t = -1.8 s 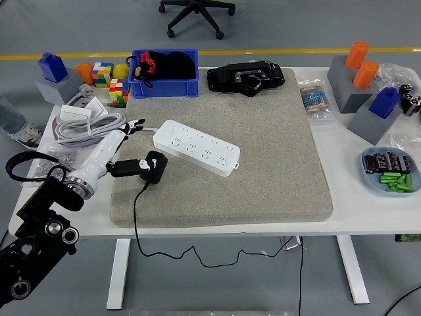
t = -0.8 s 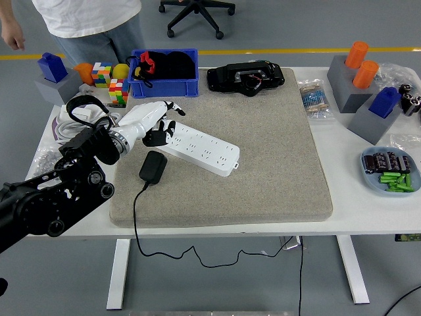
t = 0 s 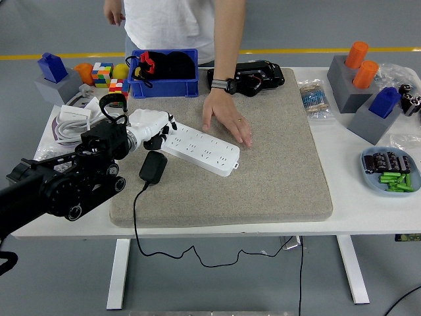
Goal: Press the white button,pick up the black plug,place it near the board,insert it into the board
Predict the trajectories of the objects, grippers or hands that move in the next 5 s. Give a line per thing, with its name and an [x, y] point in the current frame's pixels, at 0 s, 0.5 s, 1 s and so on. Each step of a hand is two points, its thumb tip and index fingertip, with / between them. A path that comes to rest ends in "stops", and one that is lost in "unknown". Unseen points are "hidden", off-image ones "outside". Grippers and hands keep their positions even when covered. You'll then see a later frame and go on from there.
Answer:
white and black robot hand: [167, 128]/[176, 129] [164, 130]/[172, 131] [162, 131]/[170, 132] [162, 131]/[169, 132] [165, 124]/[173, 125] [167, 130]/[168, 118] [160, 162]/[148, 130] [165, 174]/[148, 138] [167, 181]/[152, 142] [165, 181]/[152, 147] [164, 178]/[151, 150]
human hand on the left: [119, 25]/[114, 24] [139, 31]/[134, 30] [144, 34]/[139, 34] [145, 34]/[141, 34] [146, 36]/[141, 36] [147, 39]/[142, 39] stops

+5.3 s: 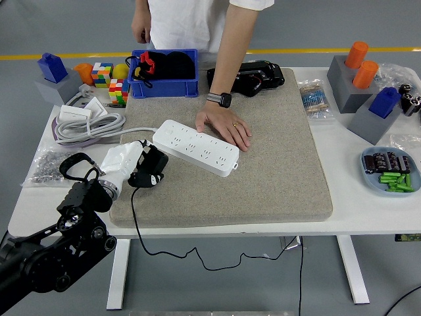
black power plug: [153, 165] [159, 156] [168, 140] [174, 138] [171, 141] [167, 143] stops
white and black robot hand: [163, 175]/[151, 148] [169, 165]/[156, 139] [179, 149]/[165, 122] [185, 149]/[172, 122] [181, 151]/[169, 125] [177, 152]/[166, 127] [175, 154]/[165, 128] [176, 157]/[168, 126] [177, 160]/[172, 122] [177, 159]/[172, 120] [177, 157]/[170, 119]
human hand on the left: [147, 42]/[142, 42] [148, 42]/[142, 42] [148, 42]/[143, 42] [144, 46]/[139, 47] [131, 71]/[127, 77] [146, 119]/[139, 127] [146, 120]/[139, 128] [147, 121]/[140, 128] [147, 121]/[140, 128] [148, 120]/[140, 127] [149, 118]/[140, 127]

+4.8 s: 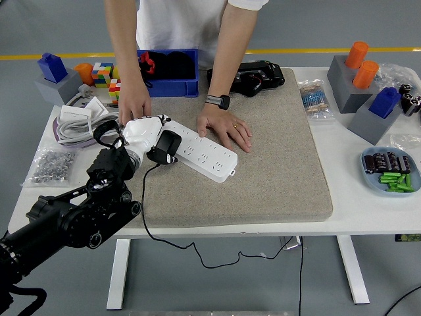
white and black robot hand: [177, 159]/[170, 120] [177, 155]/[170, 117] [179, 151]/[176, 115] [196, 142]/[180, 96] [189, 155]/[174, 112] [180, 167]/[168, 132] [185, 164]/[172, 134] [190, 162]/[178, 132] [187, 159]/[175, 130] [180, 104]/[162, 75] [88, 62]/[70, 43]
human hand on the left: [149, 118]/[140, 127] [149, 117]/[140, 126] [149, 115]/[140, 126] [148, 116]/[139, 126] [149, 120]/[138, 127] [150, 123]/[139, 129] [151, 124]/[141, 130] [152, 124]/[141, 131] [150, 114]/[140, 128] [69, 7]/[70, 16] [32, 6]/[22, 5]

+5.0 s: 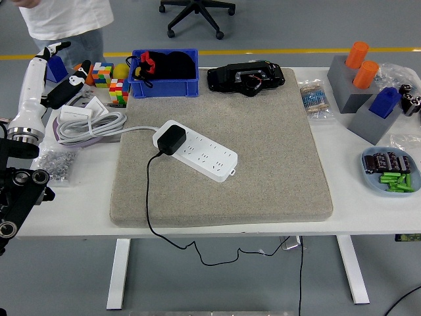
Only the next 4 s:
white and black robot hand: [88, 62]/[70, 43] [37, 51]/[16, 36] [34, 65]/[13, 51] [35, 68]/[14, 53] [37, 65]/[17, 51] [40, 67]/[20, 53] [41, 72]/[22, 58] [40, 72]/[21, 57] [43, 74]/[25, 60]

